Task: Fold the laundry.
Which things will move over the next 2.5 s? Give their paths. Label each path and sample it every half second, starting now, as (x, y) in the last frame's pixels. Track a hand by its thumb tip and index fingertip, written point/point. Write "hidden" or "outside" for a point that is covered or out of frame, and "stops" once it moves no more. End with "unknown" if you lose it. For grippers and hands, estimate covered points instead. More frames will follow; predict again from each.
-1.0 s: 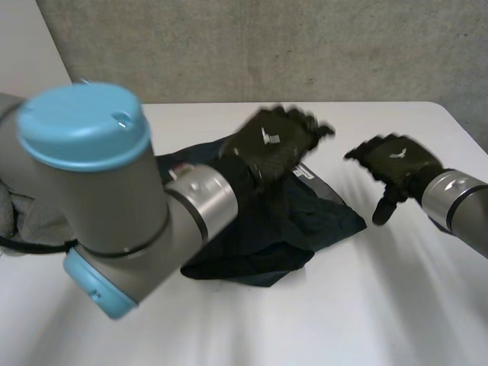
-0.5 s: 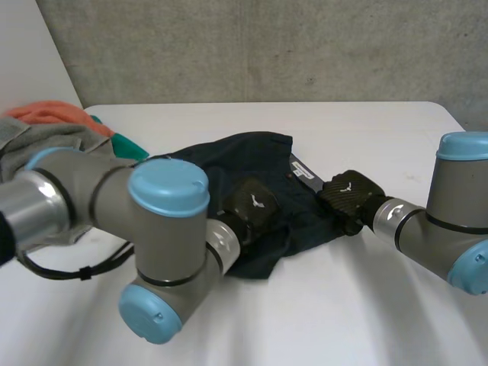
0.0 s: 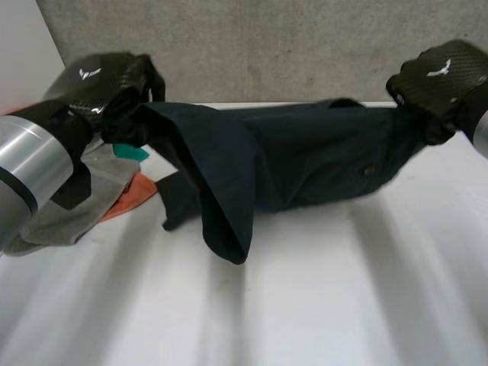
dark navy shorts: (267, 164) (261, 69) (244, 156) (241, 180) (242, 176) (244, 172)
left robot hand: (140, 136)/(156, 107) outside (172, 202)/(188, 183) (158, 182)/(173, 161) (140, 156)/(156, 133) (122, 131)/(138, 105)
right robot hand: (424, 137)/(401, 111) outside (331, 224)/(314, 200) (353, 194)/(334, 171) (382, 157)/(360, 136) (410, 120)/(385, 100)

